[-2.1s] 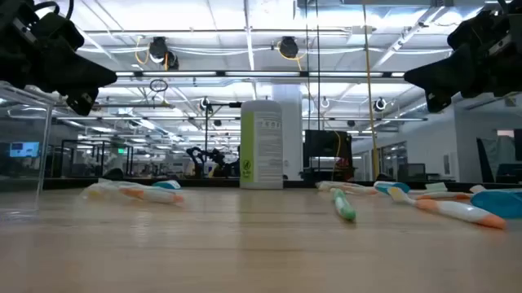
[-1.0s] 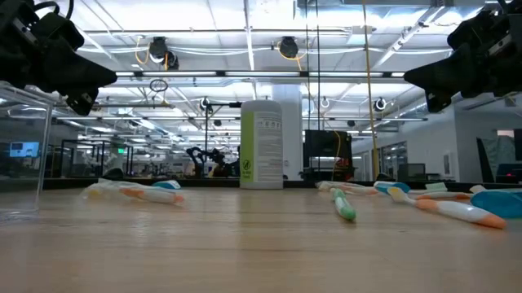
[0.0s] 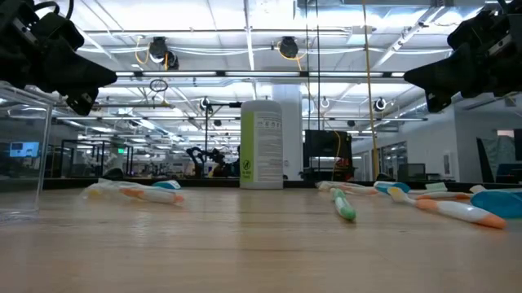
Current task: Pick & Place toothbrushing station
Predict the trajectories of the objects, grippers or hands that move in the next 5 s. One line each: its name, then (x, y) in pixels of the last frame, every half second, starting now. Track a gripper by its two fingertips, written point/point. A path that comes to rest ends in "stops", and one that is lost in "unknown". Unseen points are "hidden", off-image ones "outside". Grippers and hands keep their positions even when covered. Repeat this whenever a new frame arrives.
robot's right gripper: (410, 91)/(410, 92) (410, 91)/(410, 92) (410, 92)/(410, 92) (410, 91)/(410, 92) (410, 91)/(410, 92) (410, 92)/(410, 92) (410, 91)/(410, 92) (410, 91)/(410, 92) (410, 92)/(410, 92) (408, 75)/(408, 76) (407, 57)/(407, 57)

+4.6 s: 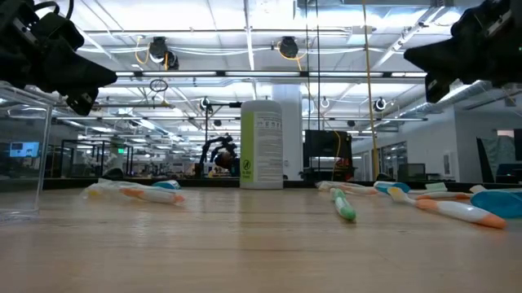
green and white toothbrush: (405, 190) (405, 190) (405, 190) (405, 190) (405, 190) (405, 190) (405, 190) (388, 176) (371, 162) (341, 118) (324, 64)
robot's right gripper: (408, 66)/(407, 67) (406, 56)/(406, 57) (394, 63)/(393, 64) (376, 106)/(376, 109) (404, 150)/(412, 148) (435, 179)/(445, 176) (436, 187)/(444, 185) (439, 186)/(442, 186) (419, 171)/(420, 171) (368, 122)/(369, 123) (355, 73)/(355, 74)

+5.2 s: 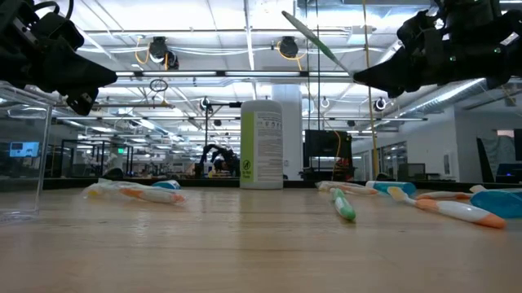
green and white toothbrush: (321, 46) (321, 42) (316, 50) (313, 52) (312, 58) (310, 85) (308, 112) (308, 115) (308, 116) (301, 108) (290, 62)
robot's left gripper: (117, 79)/(116, 77) (128, 33)/(127, 31) (136, 56)/(136, 54) (160, 62)/(162, 54) (225, 36)/(230, 20) (257, 59)/(265, 49) (283, 112)/(288, 100) (285, 121)/(291, 109) (286, 115)/(288, 109) (284, 109)/(285, 107) (280, 60)/(281, 59)
robot's right gripper: (355, 75)/(355, 76) (356, 70)/(355, 71) (348, 83)/(348, 83) (347, 81)/(346, 82) (347, 81)/(346, 82) (352, 117)/(352, 118) (359, 138)/(358, 139) (358, 137)/(357, 138) (357, 137)/(357, 138) (356, 135)/(355, 136) (348, 127)/(347, 132)

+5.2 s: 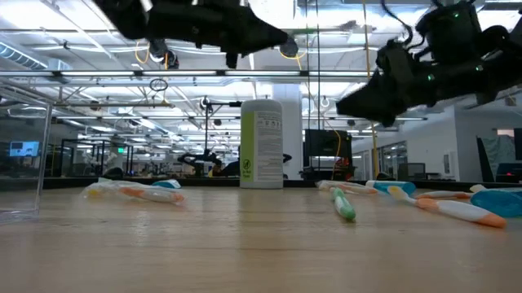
green and white toothbrush: (287, 36) (292, 19) (295, 21) (299, 24) (298, 37) (295, 55) (292, 74) (292, 78) (292, 78) (262, 48) (178, 21)
robot's left gripper: (284, 36)/(284, 35) (282, 30)/(283, 29) (289, 33)/(289, 31) (289, 34)/(289, 32) (285, 84)/(288, 78) (280, 103)/(287, 88) (304, 60)/(309, 47) (322, 70)/(327, 59) (319, 72)/(323, 65) (300, 44)/(300, 43) outside
robot's right gripper: (335, 98)/(337, 105) (331, 24)/(331, 34) (332, 9)/(330, 19) (334, 5)/(333, 7) (329, 16)/(328, 17) (310, 48)/(309, 49) (310, 49)/(310, 50) (310, 48)/(310, 49) (310, 51)/(310, 51) (316, 51)/(314, 56) (323, 50)/(321, 56)

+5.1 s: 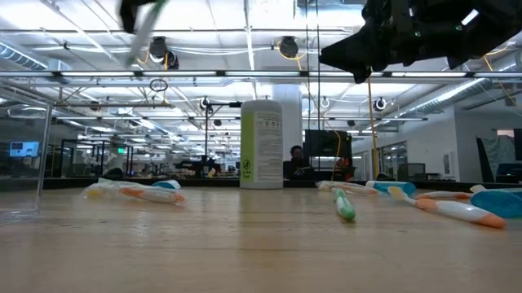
green and white toothbrush: (153, 16) (23, 10) hidden hidden hidden hidden hidden hidden hidden hidden hidden
robot's right gripper: (323, 50)/(321, 55) (321, 32)/(320, 38) stops

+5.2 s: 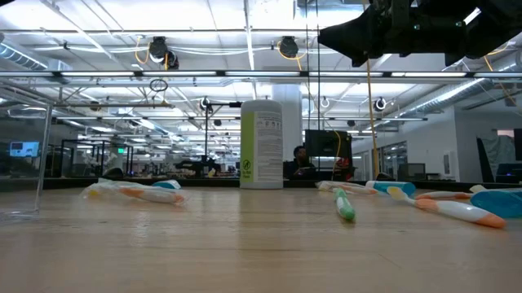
robot's left gripper: outside outside outside outside outside outside (119, 23)/(127, 11) (162, 67)/(171, 60) (168, 98)/(179, 95) stops
robot's right gripper: (321, 31)/(319, 36) (321, 31)/(319, 36) (321, 31)/(319, 36) (321, 32)/(319, 36) (321, 32)/(319, 37) (321, 36)/(320, 41) (321, 40)/(319, 43) (322, 50)/(320, 54) (363, 124)/(361, 128) (460, 164)/(466, 163) (482, 186)/(488, 185)

